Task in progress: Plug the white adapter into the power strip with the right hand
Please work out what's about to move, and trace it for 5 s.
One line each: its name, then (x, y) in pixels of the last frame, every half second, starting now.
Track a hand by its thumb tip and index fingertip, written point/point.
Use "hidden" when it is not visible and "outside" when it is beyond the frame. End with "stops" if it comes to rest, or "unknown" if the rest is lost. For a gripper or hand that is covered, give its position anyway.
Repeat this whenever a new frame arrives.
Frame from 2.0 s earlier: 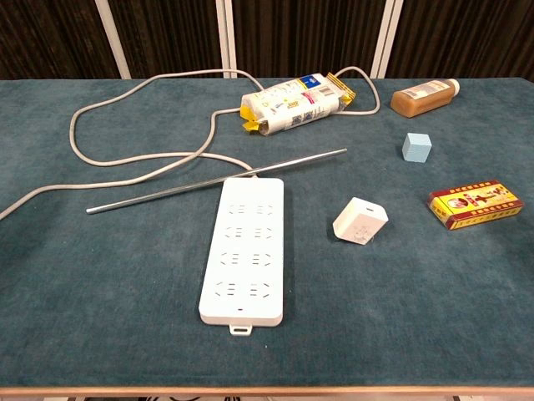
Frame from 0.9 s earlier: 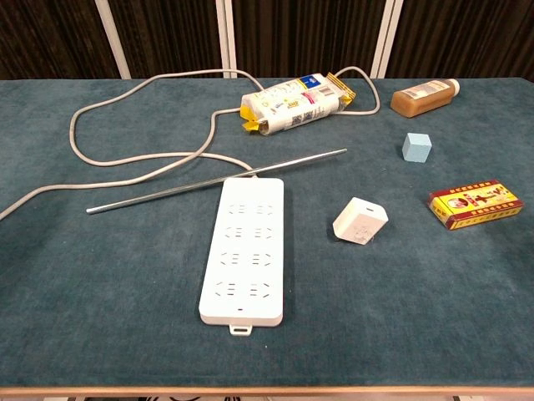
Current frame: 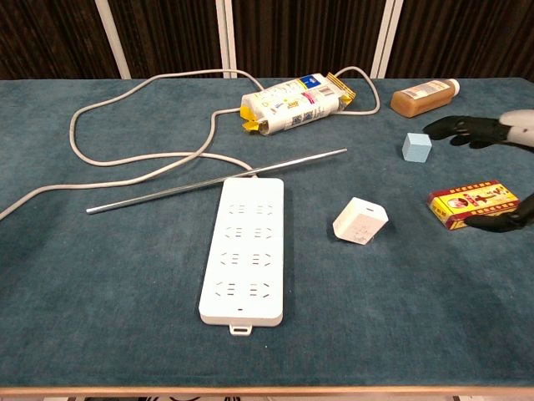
white adapter: (360, 221) (360, 221) (360, 221) (360, 221) (360, 221) (359, 221) (355, 220) (351, 207) (337, 190) (298, 172) (281, 175)
right robot hand: (466, 221)/(425, 130) (402, 226)/(368, 149) (373, 235)/(346, 185) (361, 233)/(341, 197) (357, 232)/(344, 204) (353, 230)/(344, 206) (349, 228)/(341, 206) (344, 216)/(336, 193) (330, 200)/(321, 175) (285, 179)/(282, 153) (269, 183)/(267, 156)

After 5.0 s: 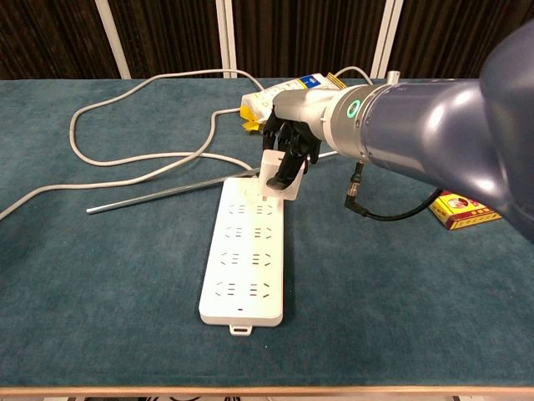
white adapter: (281, 175) (279, 185) (274, 185) (270, 187) (271, 188) (273, 189) (275, 189) (273, 191) (270, 195) (264, 198) (259, 198)
white power strip: (245, 252) (245, 252) (245, 252) (245, 252) (245, 252) (245, 252) (245, 252) (244, 253) (242, 255) (239, 258) (237, 260)
thin metal rod: (217, 180) (217, 180) (217, 180) (217, 180) (217, 180) (217, 180) (217, 180) (215, 181) (212, 181) (207, 183) (202, 185)
right robot hand: (269, 183)/(267, 156) (266, 194)/(262, 166) (262, 194)/(259, 166) (258, 196)/(255, 168) (258, 197)/(255, 170) (260, 196)/(256, 170) (263, 198)/(258, 170) (261, 200)/(256, 172) (258, 204)/(253, 175) (253, 208)/(247, 178) (251, 210)/(242, 180)

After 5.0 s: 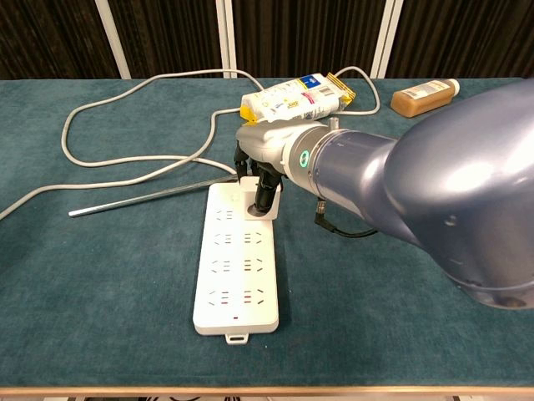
right robot hand: (251, 210)/(242, 180) (253, 211)/(242, 182) (256, 213)/(243, 188) (272, 226)/(240, 175) (283, 220)/(241, 150) (311, 181)/(270, 102) (341, 144)/(325, 93) (351, 133)/(360, 102) (337, 108)/(354, 94) (310, 119)/(320, 121) (287, 183)/(288, 178)

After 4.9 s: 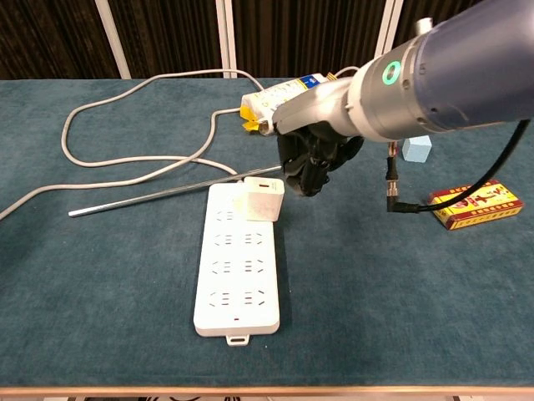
right robot hand: (290, 181)/(294, 178) (271, 190)/(266, 179) (268, 186)/(262, 175) (258, 191)/(252, 180) (253, 195)/(247, 182) (251, 200)/(244, 185) (240, 199)/(234, 185) (239, 200)/(232, 187) (241, 200)/(234, 188) (247, 167)/(239, 155) (315, 82)/(318, 100)

